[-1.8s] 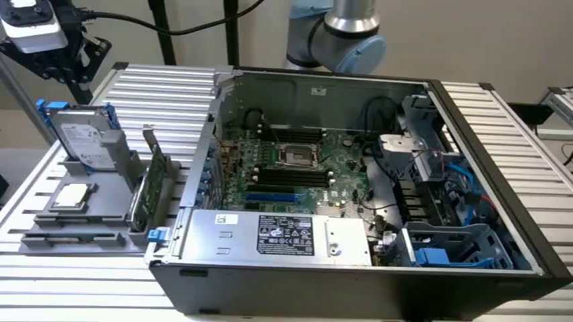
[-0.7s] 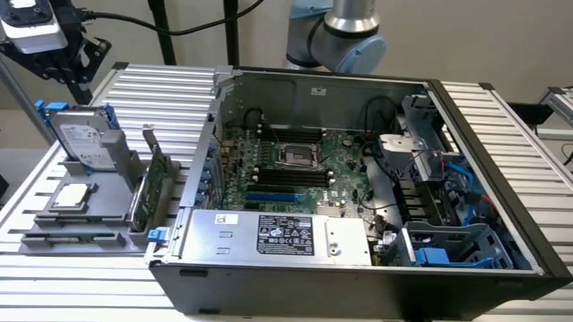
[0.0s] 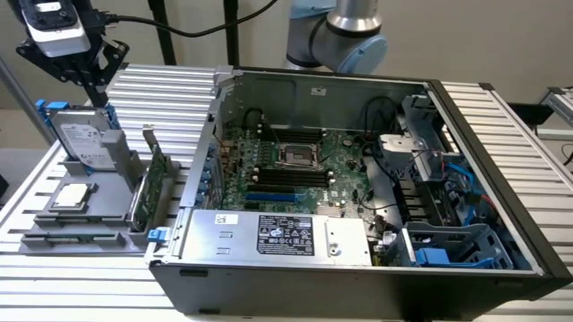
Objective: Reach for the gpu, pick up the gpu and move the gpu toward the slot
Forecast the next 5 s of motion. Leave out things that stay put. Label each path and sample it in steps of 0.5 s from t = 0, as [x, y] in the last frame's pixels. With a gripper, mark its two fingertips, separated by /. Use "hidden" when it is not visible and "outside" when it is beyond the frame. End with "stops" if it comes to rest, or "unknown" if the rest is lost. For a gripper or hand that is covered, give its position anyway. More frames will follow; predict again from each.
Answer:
black two-finger gripper: [98, 107]/[103, 106] [108, 115]/[114, 114] [116, 123]/[122, 123] [119, 131]/[124, 130] [119, 134]/[124, 133] [119, 134]/[124, 133] [117, 135]/[127, 134] [112, 136]/[132, 136] [108, 136]/[137, 137] [106, 139]/[140, 140] [108, 144]/[142, 145]

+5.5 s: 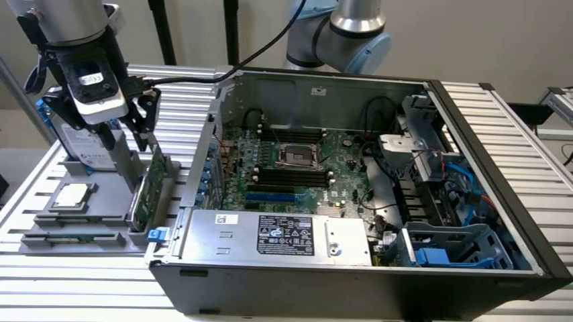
black two-finger gripper: [110, 149]/[144, 150] [112, 154]/[146, 155] [115, 158]/[148, 159] [117, 163]/[149, 164] [119, 168]/[151, 169] [122, 172]/[153, 173] [124, 177]/[155, 178] [127, 182]/[158, 182] [129, 185]/[160, 186] stops

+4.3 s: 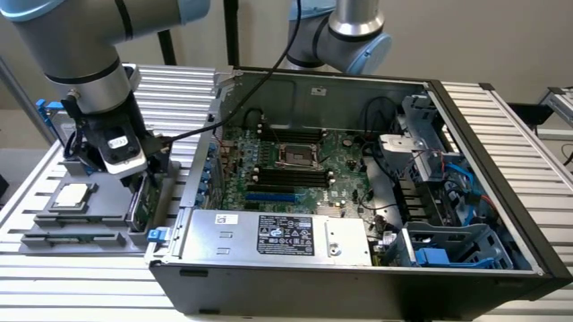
black two-finger gripper: [131, 187]/[161, 188] [131, 188]/[161, 189] [130, 190]/[161, 190] [128, 190]/[158, 190] [131, 190]/[154, 189] [134, 189]/[149, 189] [136, 188]/[147, 188] stops

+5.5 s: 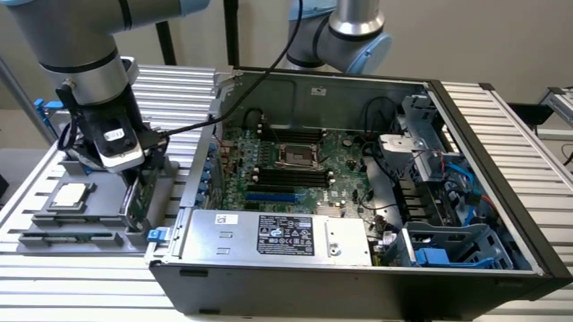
green graphics card: [141, 183] [139, 177] [137, 171] [136, 162] [138, 153] [141, 145] [149, 135] [157, 125] [165, 115] [176, 108] [190, 106]
black two-finger gripper: [134, 182]/[143, 182] [132, 176]/[141, 176] [131, 168]/[140, 168] [130, 157]/[140, 157] [131, 146]/[141, 146] [134, 135]/[145, 135] [142, 123]/[154, 123] [150, 111]/[163, 112] [158, 100]/[172, 101] [169, 92]/[183, 93] [183, 91]/[198, 92]

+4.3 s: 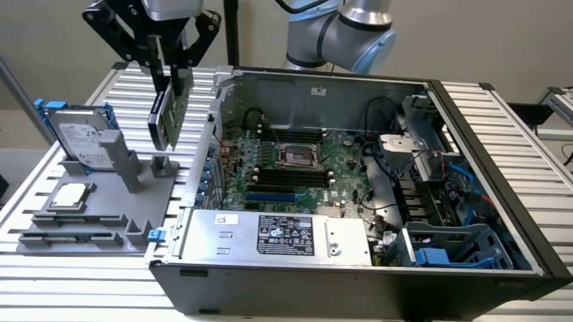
green graphics card: [170, 109] [184, 107] [198, 104] [212, 102] [226, 100] [242, 100] [260, 100] [278, 101] [295, 102] [310, 103] [321, 105]
black two-finger gripper: [163, 93]/[177, 94] [177, 91]/[192, 92] [192, 90]/[206, 91] [206, 88]/[221, 89] [220, 86]/[235, 87] [237, 87]/[252, 88] [255, 88]/[269, 89] [272, 89]/[286, 90] [290, 91]/[304, 92] [306, 93]/[319, 94] [316, 94]/[330, 95]

